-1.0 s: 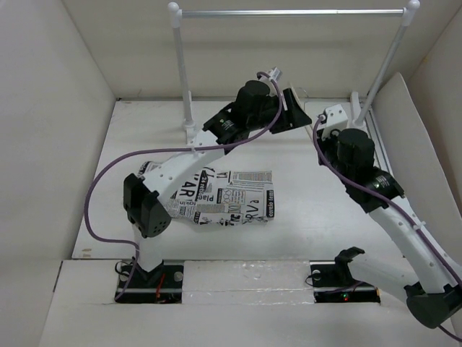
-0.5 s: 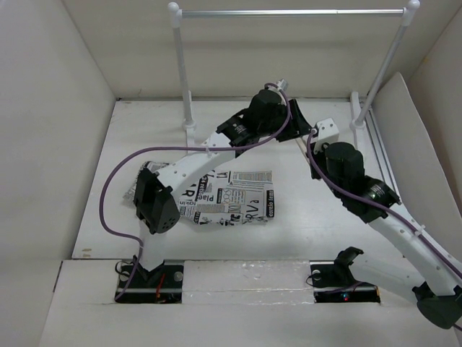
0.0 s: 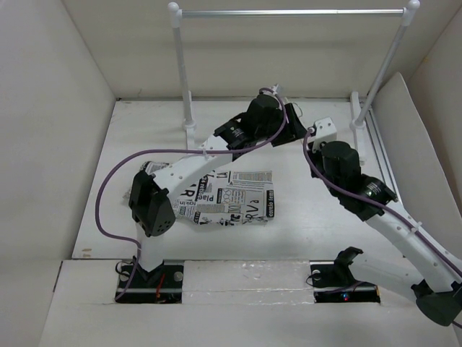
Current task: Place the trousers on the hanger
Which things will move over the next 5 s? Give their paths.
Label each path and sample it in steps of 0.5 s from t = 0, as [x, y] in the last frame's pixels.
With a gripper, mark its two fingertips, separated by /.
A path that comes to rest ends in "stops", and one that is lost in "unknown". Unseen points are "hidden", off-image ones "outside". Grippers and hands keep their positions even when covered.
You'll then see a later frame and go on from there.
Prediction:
newspaper-print trousers: [203, 194] [203, 194] [203, 194] [203, 194] [203, 194] [203, 194] [203, 194] [219, 194] [235, 193] [249, 191] [256, 181]
cream plastic hanger: [295, 132] [295, 137] [297, 159] [285, 188] [274, 200] [272, 197] [271, 194] [263, 191] [256, 188] [250, 181] [259, 160]
robot's left gripper: [296, 138]/[308, 134] [303, 142]/[308, 140] [290, 169]/[292, 168] [283, 194]/[284, 193] [271, 201]/[273, 200] [267, 200]/[269, 200] [267, 200]/[269, 199] [250, 193]/[252, 192] [242, 195]/[244, 195] [251, 178]/[253, 178] [261, 144]/[263, 144]
robot's right gripper: [314, 153]/[314, 153] [309, 156]/[309, 156] [296, 165]/[316, 157] [289, 194]/[289, 194] [278, 199]/[280, 198] [270, 199]/[275, 197] [269, 200]/[269, 200] [308, 175]/[308, 175] [319, 183]/[319, 183] [310, 181]/[323, 181] [255, 181]/[264, 171]

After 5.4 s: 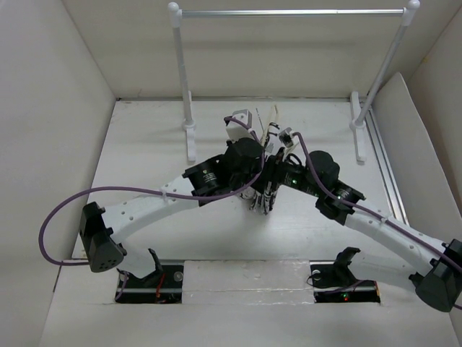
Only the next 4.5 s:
newspaper-print trousers: [263, 172] [259, 162] [267, 154] [303, 124] [343, 96] [357, 95] [361, 95] [347, 75] [344, 77] [349, 90]
cream plastic hanger: [266, 143] [263, 133] [275, 117] [309, 80] [354, 46] [370, 44] [373, 47] [366, 41] [365, 46] [367, 54]
robot's left gripper: [261, 147]/[264, 147] [258, 145]/[262, 144] [238, 96]/[259, 90] [227, 138]/[247, 134] [217, 145]/[237, 140] [219, 146]/[239, 141] [222, 149]/[242, 145] [227, 153]/[248, 149] [228, 149]/[250, 144] [194, 185]/[212, 179]
robot's right gripper: [240, 177]/[248, 171] [244, 177]/[246, 176] [264, 147]/[266, 146] [317, 84]/[318, 83] [375, 50]/[376, 50] [393, 50]/[394, 50] [395, 46]/[396, 47] [371, 69]/[388, 72] [342, 93]/[364, 92] [297, 195]/[317, 191]

